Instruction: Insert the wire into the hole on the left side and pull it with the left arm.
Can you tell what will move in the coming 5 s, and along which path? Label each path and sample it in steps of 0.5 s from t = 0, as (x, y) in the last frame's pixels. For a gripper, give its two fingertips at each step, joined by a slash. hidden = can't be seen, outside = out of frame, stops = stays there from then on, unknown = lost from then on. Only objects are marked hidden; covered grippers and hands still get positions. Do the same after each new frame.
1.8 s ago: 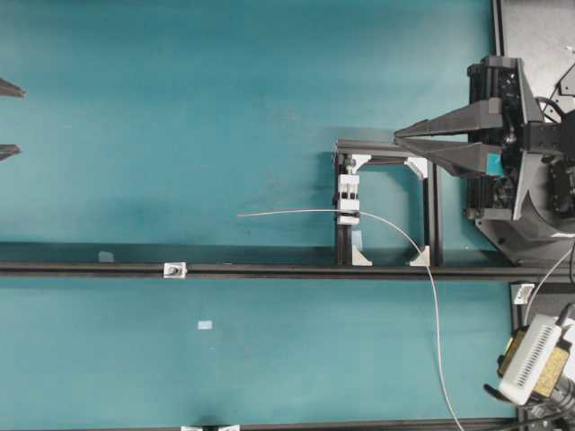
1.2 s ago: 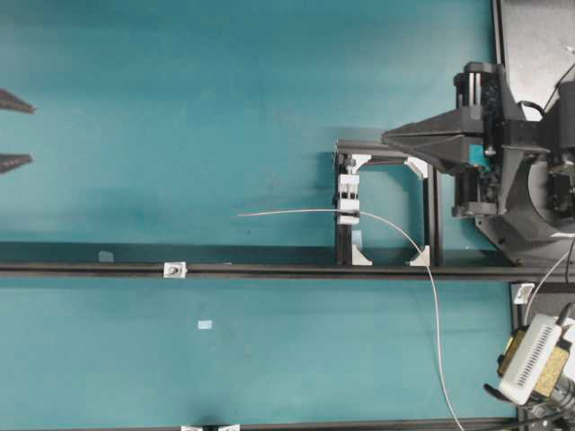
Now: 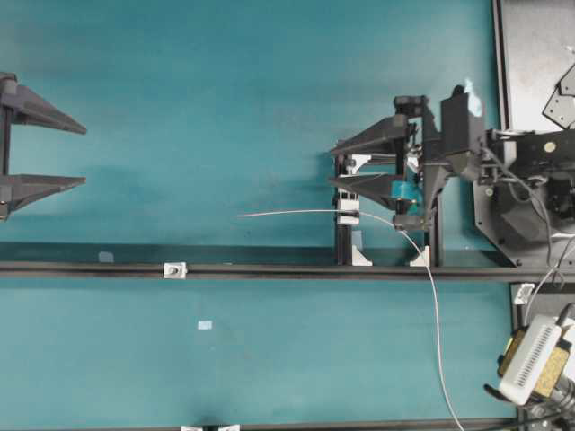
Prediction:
thin white wire: (410, 240) (410, 240) (410, 240) (410, 240) (410, 240) (410, 240) (410, 240) (401, 245) (387, 256) (393, 259) (384, 266)
robot's left gripper: (88, 132)/(86, 183) (92, 137)/(91, 185) (93, 137)/(92, 185) (93, 136)/(92, 183) (92, 134)/(93, 181) (92, 133)/(93, 180) (92, 133)/(93, 180) (92, 133)/(93, 180) (97, 131)/(98, 179) (100, 131)/(102, 178) (110, 155)/(108, 203)
robot's right gripper: (334, 186)/(336, 150) (311, 199)/(313, 163) (294, 210)/(297, 176) (288, 215)/(291, 181) (282, 219)/(285, 185) (282, 221)/(285, 187) (284, 206)/(285, 203) (284, 205)/(284, 204) (291, 191)/(291, 189) (297, 188)/(297, 187) (300, 221)/(300, 220)

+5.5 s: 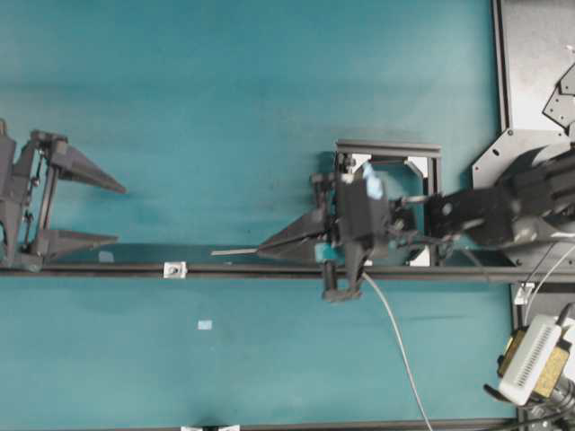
thin white wire: (363, 276) (356, 283) (350, 290) (350, 292) (348, 294) (345, 296) (343, 298) (339, 299) (333, 301) (327, 303) (320, 304)
robot's left gripper: (124, 193)/(116, 240) (139, 213)/(130, 259) (140, 221)/(130, 265) (148, 224)/(139, 267) stops
robot's right gripper: (264, 251)/(264, 250) (250, 265)/(250, 263) (245, 266)/(245, 264) (245, 266)/(245, 265) (242, 268)/(243, 267) (242, 272)/(242, 270) (239, 275)/(240, 273) (235, 275)/(236, 273) (231, 274)/(231, 272) (220, 273)/(220, 272) (210, 272)/(210, 270)

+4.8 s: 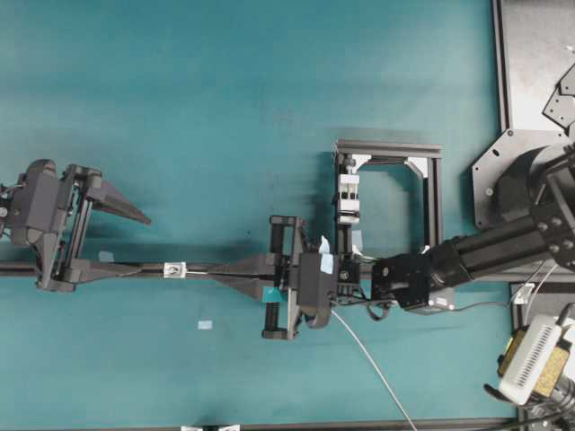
thin white wire: (323, 304) (315, 304) (311, 304) (308, 302) (308, 302) (308, 302) (308, 301) (299, 308) (278, 316) (269, 322) (284, 333)
robot's left gripper: (148, 224)/(138, 267) (147, 224)/(138, 267) (147, 225)/(138, 268) (144, 227)/(135, 270) (153, 234)/(145, 277) (156, 239)/(150, 277) (151, 261)/(151, 261) (151, 261)/(151, 261) (136, 256)/(136, 256) (88, 245)/(88, 245) (46, 235)/(46, 235)
robot's right gripper: (215, 272)/(215, 271) (206, 270)/(206, 269) (200, 270)/(200, 269) (197, 266)/(198, 265) (198, 266)/(198, 265) (198, 266)/(198, 265) (198, 268)/(198, 267) (199, 274)/(200, 262) (205, 293)/(210, 244) (212, 291)/(216, 241) (212, 290)/(216, 241)

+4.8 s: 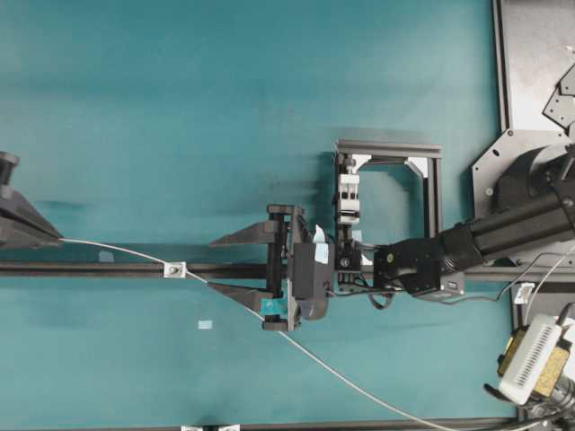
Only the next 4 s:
thin white wire: (286, 336) (280, 329) (274, 321) (279, 323) stops
robot's left gripper: (59, 239)/(59, 239) (38, 235)/(38, 235) (38, 232)/(36, 237) (44, 206)/(30, 261) (41, 176)/(28, 234) (40, 164)/(28, 223) stops
robot's right gripper: (212, 290)/(217, 241) (212, 290)/(217, 241) (212, 290)/(217, 241) (212, 290)/(217, 241) (218, 279)/(223, 229) (223, 261)/(230, 211) stops

